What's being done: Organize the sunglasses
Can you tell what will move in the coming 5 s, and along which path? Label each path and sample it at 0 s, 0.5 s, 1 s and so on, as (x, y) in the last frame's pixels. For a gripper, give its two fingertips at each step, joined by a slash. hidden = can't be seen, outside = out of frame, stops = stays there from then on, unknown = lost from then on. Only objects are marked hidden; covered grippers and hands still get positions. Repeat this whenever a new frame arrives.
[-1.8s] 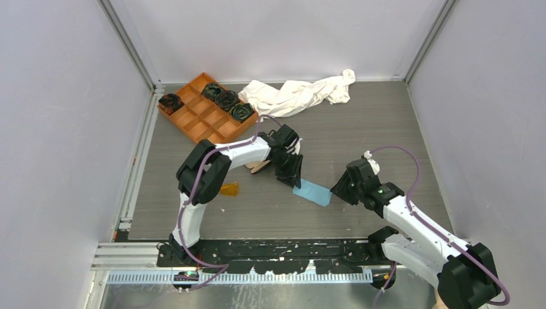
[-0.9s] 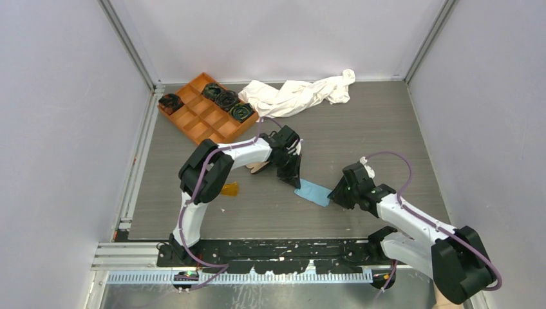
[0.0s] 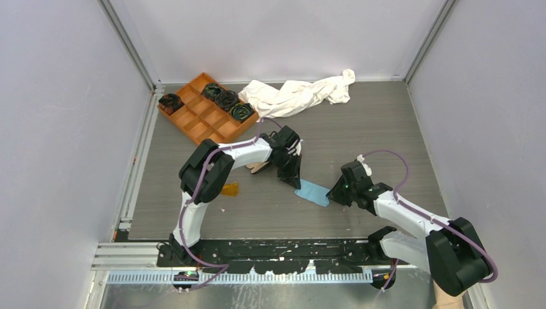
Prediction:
light blue cleaning cloth: (313, 192) (313, 193) (313, 193) (310, 187) (298, 169) (287, 150) (272, 150) (270, 157) (270, 160) (271, 163) (271, 165)
robot's left gripper: (300, 188)/(300, 188) (300, 188)/(300, 188) (300, 188)/(300, 188) (300, 187)/(301, 187) (301, 177)/(302, 177) (275, 150)/(276, 150) (259, 149)/(259, 149) (258, 163)/(259, 162) (257, 169)/(258, 168) stops
robot's right gripper: (327, 195)/(329, 196) (328, 197)/(333, 199) (324, 196)/(327, 198) (327, 198)/(327, 198) (323, 181)/(323, 181) (303, 152)/(303, 152) (278, 141)/(278, 141) (278, 148)/(278, 148) (282, 158)/(282, 158) (283, 165)/(283, 165) (284, 165)/(284, 165)

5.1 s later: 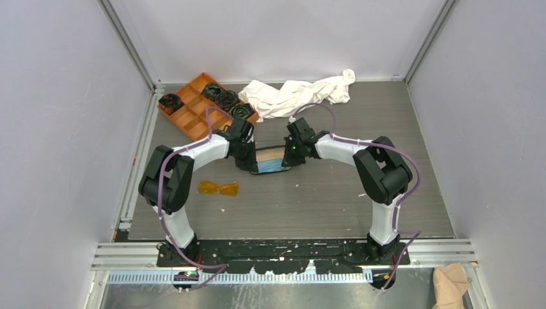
robot's left gripper: (256, 171)/(258, 171) (254, 170)/(258, 170) (246, 172)/(257, 171) (252, 175)/(258, 174) (255, 174)/(257, 174) (254, 174)/(256, 174) (254, 174)/(256, 174) (254, 174)/(256, 174) (254, 174)/(256, 173) (251, 173)/(257, 172) (243, 166)/(251, 164)
robot's right gripper: (284, 165)/(284, 165) (285, 165)/(285, 165) (286, 164)/(286, 164) (287, 164)/(287, 164) (288, 165)/(293, 165) (287, 164)/(290, 164) (286, 170)/(286, 170) (292, 171)/(293, 171) (295, 160)/(296, 160) (306, 166)/(310, 166) (310, 167)/(315, 168)

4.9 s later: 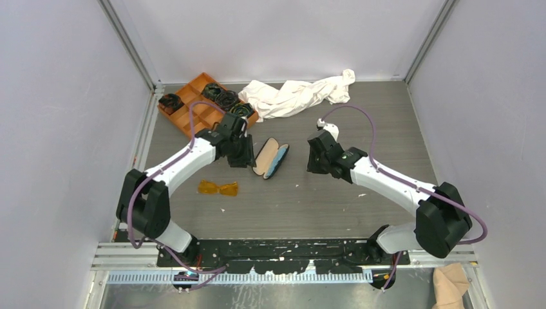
orange sunglasses: (218, 188) (218, 188) (218, 188) (218, 188) (218, 188) (221, 169) (226, 175) stops
robot's left gripper: (247, 166)/(255, 165) (212, 177)/(226, 169) (212, 189)/(222, 178) (213, 191)/(220, 182) (216, 188)/(218, 186) (218, 166)/(221, 165) (225, 176)/(228, 175) (221, 174)/(232, 171) (222, 179)/(229, 178) stops
robot's right gripper: (309, 166)/(314, 166) (310, 170)/(315, 170) (310, 174)/(316, 175) (309, 175)/(314, 175) (309, 175)/(314, 175) (308, 175)/(314, 175) (306, 175)/(311, 176) stops

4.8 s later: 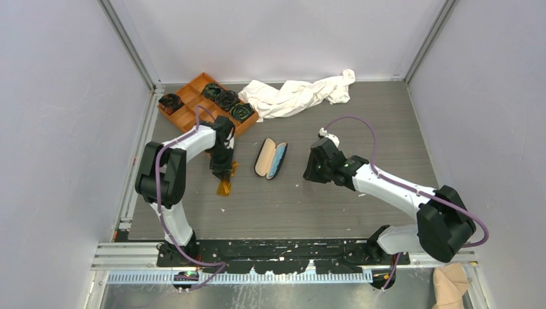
orange sunglasses: (227, 178) (228, 173) (237, 163) (246, 154) (260, 157) (272, 145) stops
robot's left gripper: (224, 180)/(228, 180) (226, 174)/(229, 174) (235, 160)/(238, 159) (244, 157)/(247, 157) (262, 160)/(264, 159) (271, 149)/(272, 148) (275, 145)/(276, 143) (275, 144)/(276, 143) (275, 145)/(276, 144) stops
robot's right gripper: (304, 176)/(310, 177) (305, 177)/(310, 178) (305, 177)/(310, 178) (301, 176)/(306, 177) (291, 152)/(296, 158) (284, 146)/(285, 152) (279, 144)/(278, 149) (275, 141)/(274, 145) stops

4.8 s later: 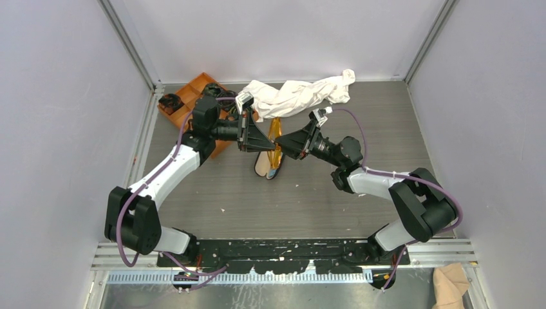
orange sunglasses: (276, 143) (275, 143) (274, 143) (274, 145) (277, 156) (278, 195) (285, 216) stops
robot's left gripper: (275, 148)/(275, 147) (275, 149)/(275, 147) (275, 149)/(275, 147) (273, 157)/(275, 151) (272, 159)/(275, 152) (272, 159)/(275, 153) (265, 168)/(271, 162) (248, 194)/(257, 192) (250, 196)/(252, 195) (271, 213)/(273, 213) (277, 211)/(280, 211)
robot's right gripper: (276, 139)/(273, 143) (274, 140)/(272, 143) (273, 141)/(272, 144) (276, 143)/(275, 145) (280, 145)/(279, 146) (283, 148)/(283, 148) (302, 159)/(306, 161) (306, 202)/(309, 204) (300, 213)/(300, 213) (290, 210)/(291, 211) (291, 206)/(293, 207)

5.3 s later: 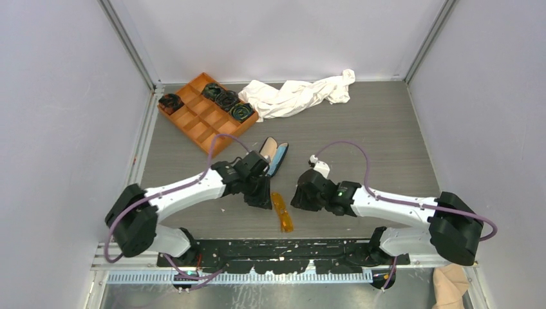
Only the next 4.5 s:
orange sunglasses: (282, 213) (282, 213) (283, 213) (296, 207) (311, 200) stops
robot's left gripper: (267, 206)/(271, 206) (232, 175)/(237, 173) (232, 180)/(238, 178) (230, 180)/(236, 178) (233, 181)/(239, 179) (234, 180)/(241, 177) (244, 161)/(257, 160) (247, 155)/(259, 157) (249, 158)/(260, 160) (250, 159)/(261, 161)
robot's right gripper: (292, 203)/(299, 204) (273, 211)/(291, 206) (278, 212)/(288, 208) (294, 204)/(300, 201) (304, 198)/(314, 192) (292, 199)/(306, 192) (314, 184)/(332, 185) (304, 187)/(320, 187) (305, 195)/(320, 192) (303, 197)/(316, 194)

